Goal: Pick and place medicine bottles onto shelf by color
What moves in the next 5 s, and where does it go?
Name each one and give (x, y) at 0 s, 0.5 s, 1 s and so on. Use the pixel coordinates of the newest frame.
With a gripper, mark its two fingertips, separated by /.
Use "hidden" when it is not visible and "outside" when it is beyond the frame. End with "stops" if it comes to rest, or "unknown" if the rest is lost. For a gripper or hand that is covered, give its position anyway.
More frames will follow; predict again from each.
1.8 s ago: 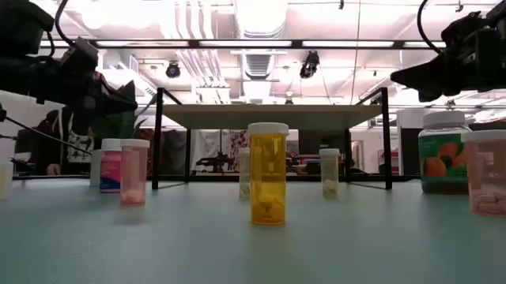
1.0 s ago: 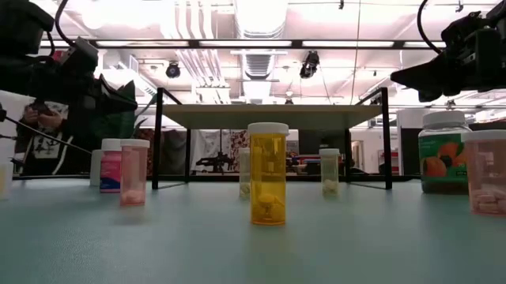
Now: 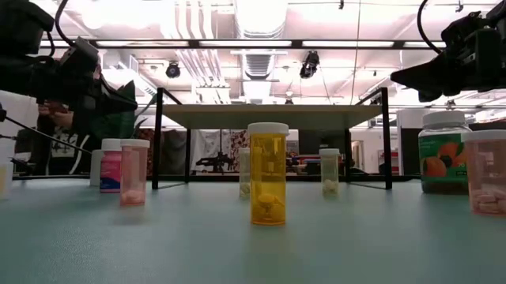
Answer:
robot's left gripper: (134, 111)/(134, 111) (134, 111)/(134, 111) (134, 111)/(134, 111) (134, 111)/(134, 111) (134, 111)/(134, 111) (134, 111)/(134, 111) (134, 110)/(134, 110) (143, 63)/(143, 63) (134, 23)/(134, 22) (140, 30)/(140, 29) (127, 9)/(127, 8)
robot's right gripper: (383, 94)/(383, 94) (383, 94)/(383, 94) (383, 94)/(383, 94) (383, 94)/(383, 94) (383, 94)/(383, 94) (383, 94)/(383, 94) (384, 91)/(384, 91) (381, 91)/(381, 91) (386, 24)/(386, 24) outside outside

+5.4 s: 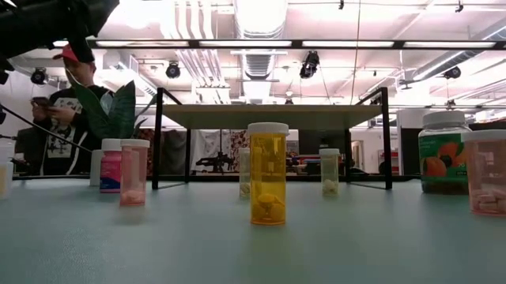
small pale yellow pill vial: (248, 173) (248, 173) (248, 173) (248, 173) (248, 173) (248, 173) (248, 173) (248, 173) (248, 173) (248, 172) (245, 157)
robot's right gripper: outside outside (242, 9)/(242, 9) (265, 62)/(265, 62) (264, 75)/(264, 75) (255, 104)/(255, 105) (237, 115)/(237, 117) (237, 143)/(240, 141) (238, 148)/(241, 146) (241, 151)/(242, 150) (237, 142)/(238, 142)

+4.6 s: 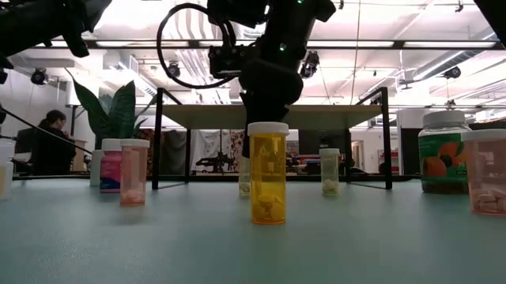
small pale yellow pill vial: (247, 172) (244, 154) (266, 119) (287, 84) (304, 87) (318, 98) (326, 105) stops
robot's left gripper: (121, 1)/(121, 1) (121, 1)/(121, 1) (121, 1)/(121, 0) (120, 0)/outside (121, 1)/(121, 1) (122, 3)/(122, 2) (121, 1)/(121, 0) (120, 0)/outside (124, 2)/(124, 1) outside outside
robot's right gripper: (241, 150)/(242, 150) (237, 129)/(239, 129) (252, 28)/(253, 37) (280, 60)/(282, 64) (300, 83)/(305, 85) (310, 85)/(315, 87) (319, 100)/(324, 101) (310, 90)/(320, 94) (311, 61)/(314, 64) (286, 4)/(286, 4) (304, 5)/(304, 5)

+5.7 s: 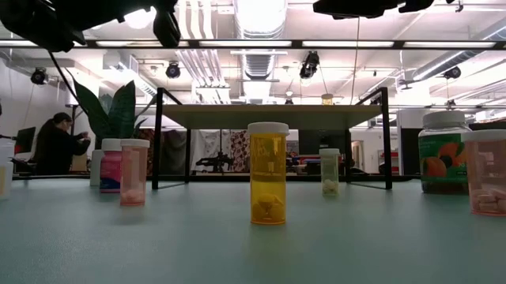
robot's left gripper: outside outside outside outside outside (81, 66)/(82, 65) (15, 92)/(17, 91) outside/(2, 106) outside outside (134, 11)/outside
robot's right gripper: (307, 6)/(307, 6) (308, 8)/(308, 8) (308, 8)/(308, 8) (308, 9)/(308, 9) (309, 10)/(309, 10) (311, 16)/(311, 16) (311, 17)/(311, 17) (312, 21)/(312, 21) (314, 25)/(314, 25) (314, 25)/(314, 25) (312, 21)/(312, 21)

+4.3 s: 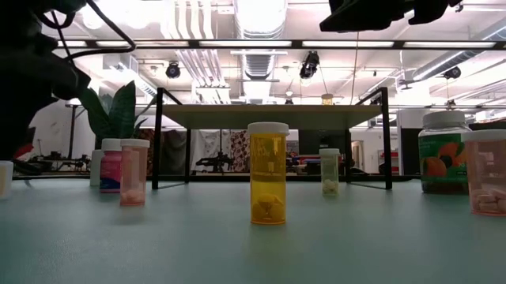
white bottle with yellow label: (2, 171) hidden hidden hidden (211, 85) (205, 92) (206, 92) (206, 92) (203, 92) (199, 92) (198, 92)
robot's left gripper: outside (26, 102)/(38, 93) outside (221, 51)/(225, 44) (199, 86)/(203, 83) (197, 88)/(202, 85) (196, 89)/(203, 83) (212, 63)/(216, 56) (211, 81)/(211, 80) (205, 68)/(205, 68) (200, 75)/(200, 75)

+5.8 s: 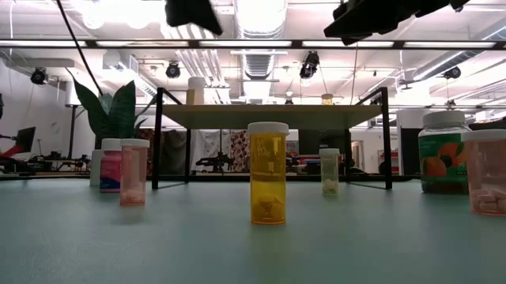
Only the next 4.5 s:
translucent pink pill vial: (134, 173) (134, 173) (134, 173) (134, 173) (134, 173) (134, 173) (134, 173) (134, 173) (151, 104) (161, 62)
robot's left gripper: (218, 32)/(218, 32) outside outside outside outside outside outside outside outside outside
robot's right gripper: (318, 31)/(318, 31) (296, 44)/(296, 44) (267, 14)/(267, 14) (195, 18)/(194, 21) (142, 62)/(154, 76) (126, 130)/(143, 134) (121, 129)/(133, 131) (124, 130)/(132, 132) (126, 88)/(133, 93) outside/(188, 8)

